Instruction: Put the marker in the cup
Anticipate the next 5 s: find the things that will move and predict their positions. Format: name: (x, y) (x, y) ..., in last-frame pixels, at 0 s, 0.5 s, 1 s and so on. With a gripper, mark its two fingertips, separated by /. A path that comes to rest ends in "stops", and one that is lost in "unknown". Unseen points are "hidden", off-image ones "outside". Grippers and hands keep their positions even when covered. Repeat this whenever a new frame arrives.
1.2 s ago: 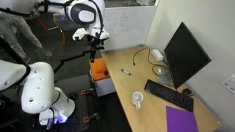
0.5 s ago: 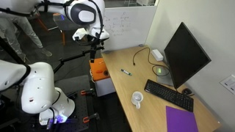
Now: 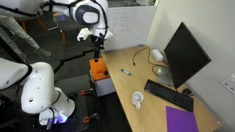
teal and white marker: (126, 72) (126, 72) (126, 72) (126, 72) (126, 72) (126, 72) (126, 72) (126, 72) (131, 71) (139, 74) (147, 78)
gripper: (97, 62)/(97, 55) (114, 60)/(117, 53) (124, 65)/(127, 59) (126, 67)/(129, 62) (129, 70)/(133, 64) (128, 75)/(132, 69) (129, 75)/(132, 70) (130, 75)/(131, 72) (134, 74)/(134, 73) (147, 76)/(148, 74) (151, 80)/(152, 78)

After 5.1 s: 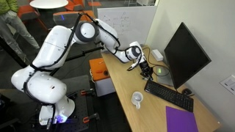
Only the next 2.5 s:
teal and white marker: (148, 79) (149, 83) (144, 87) (139, 89) (138, 92) (137, 95)
gripper: (151, 80)/(152, 79) (152, 86)/(154, 85) (144, 86)/(147, 86) (140, 89)/(142, 88) (140, 94)/(142, 93) (138, 94)/(143, 93)

